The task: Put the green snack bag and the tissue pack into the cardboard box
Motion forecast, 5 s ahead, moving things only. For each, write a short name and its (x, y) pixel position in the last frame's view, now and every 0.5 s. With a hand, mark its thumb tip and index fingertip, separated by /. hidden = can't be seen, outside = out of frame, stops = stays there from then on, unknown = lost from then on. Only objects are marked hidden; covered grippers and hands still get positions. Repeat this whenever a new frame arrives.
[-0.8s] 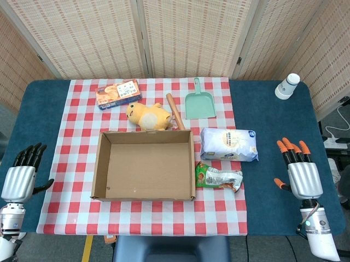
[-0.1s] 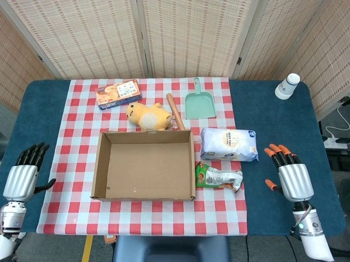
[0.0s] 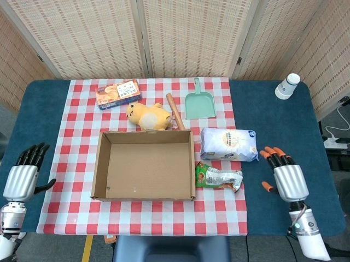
green snack bag: (218, 177) (218, 177) (218, 177) (218, 177) (218, 176) (218, 175) (216, 174) (190, 164) (151, 152) (151, 174) (151, 174)
right robot hand: (263, 183)/(260, 152) (242, 187)/(238, 160) (229, 186)/(227, 161) (226, 187)/(224, 167) (228, 188)/(226, 172) (228, 188)/(227, 174) (229, 188)/(227, 174) (207, 176)/(201, 161) (167, 160)/(160, 146) (156, 165)/(132, 134) (217, 145)/(201, 108)

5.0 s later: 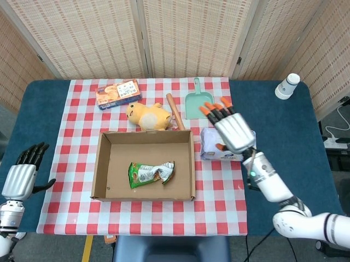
pale blue tissue pack: (229, 145) (229, 145) (229, 145) (229, 145) (229, 145) (229, 145) (231, 145) (236, 144) (227, 133) (170, 140) (142, 153)
right robot hand: (217, 145)/(201, 108) (259, 156)/(254, 117) (247, 156)/(239, 120) (239, 157)/(231, 122) (236, 157)/(227, 124) (236, 156)/(229, 128) (237, 156)/(232, 131) (242, 155)/(238, 129) (240, 150)/(232, 119) (187, 153)/(173, 123) (159, 162)/(143, 135)

